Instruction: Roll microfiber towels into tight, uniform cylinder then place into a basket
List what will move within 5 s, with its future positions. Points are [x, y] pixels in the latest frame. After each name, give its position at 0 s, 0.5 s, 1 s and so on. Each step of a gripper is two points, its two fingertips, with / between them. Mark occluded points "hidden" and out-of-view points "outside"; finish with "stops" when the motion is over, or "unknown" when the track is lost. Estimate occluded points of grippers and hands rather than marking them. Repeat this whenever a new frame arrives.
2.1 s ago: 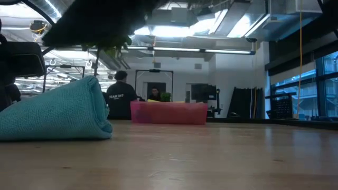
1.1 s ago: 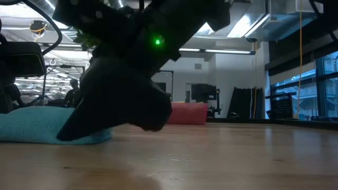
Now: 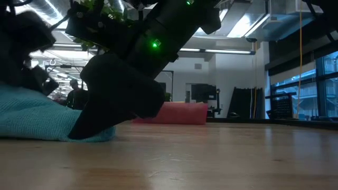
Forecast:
teal microfiber towel: [43, 117] [43, 119] [43, 119] [48, 120] [53, 122] [58, 123] [93, 116] [144, 79] [162, 77] [167, 90] [168, 97]
left gripper: [0, 103]/[8, 98] outside [0, 113]/[24, 101] [8, 121]/[29, 106] [16, 129]/[33, 110] [24, 136]/[37, 115] [69, 115]/[73, 102] [128, 75]/[127, 69] [150, 75]/[147, 71] [156, 89]/[153, 86] [158, 95]/[156, 92]
right gripper: [70, 137]/[87, 129] [70, 137]/[87, 129] [70, 137]/[87, 129] [73, 137]/[90, 129] [77, 136]/[92, 128] [80, 136]/[95, 128] [116, 130]/[121, 121] [158, 80]/[161, 75] [173, 77]/[175, 73] [177, 90]/[179, 87] [183, 98]/[187, 95]

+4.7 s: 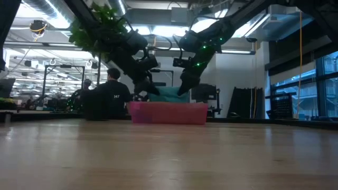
left gripper: [159, 95]/[155, 92] [157, 95]/[156, 92] [156, 96]/[157, 92] outside outside [81, 11]/[77, 9] [82, 35]/[80, 33] [83, 39]/[80, 37] stops
right gripper: [178, 95]/[181, 92] [187, 99]/[192, 97] [196, 103]/[203, 102] [196, 54]/[204, 53] [207, 13]/[214, 10] [253, 8]/[257, 7] [256, 45]/[260, 43] [256, 54]/[259, 52] stops

